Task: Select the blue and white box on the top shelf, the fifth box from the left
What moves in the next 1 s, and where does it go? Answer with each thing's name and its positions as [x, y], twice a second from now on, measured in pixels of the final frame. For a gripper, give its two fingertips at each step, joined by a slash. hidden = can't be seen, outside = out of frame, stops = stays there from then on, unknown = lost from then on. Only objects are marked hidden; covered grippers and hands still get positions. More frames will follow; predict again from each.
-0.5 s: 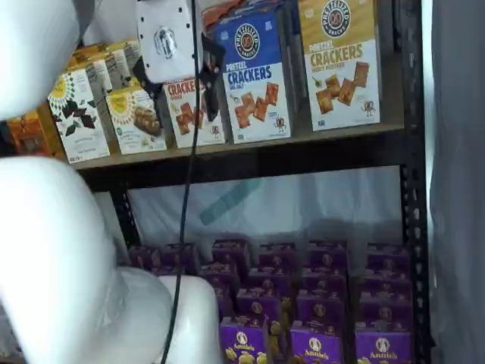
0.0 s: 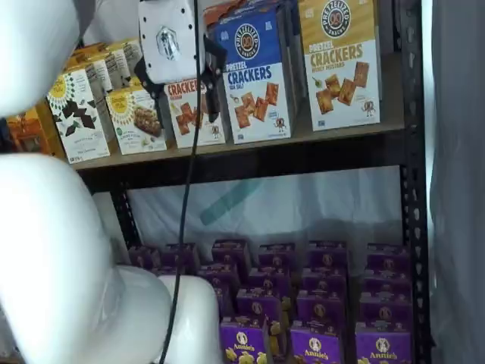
robot gripper: [163, 128]/[213, 121] [180, 108]/[226, 96] [186, 88]/[230, 75]

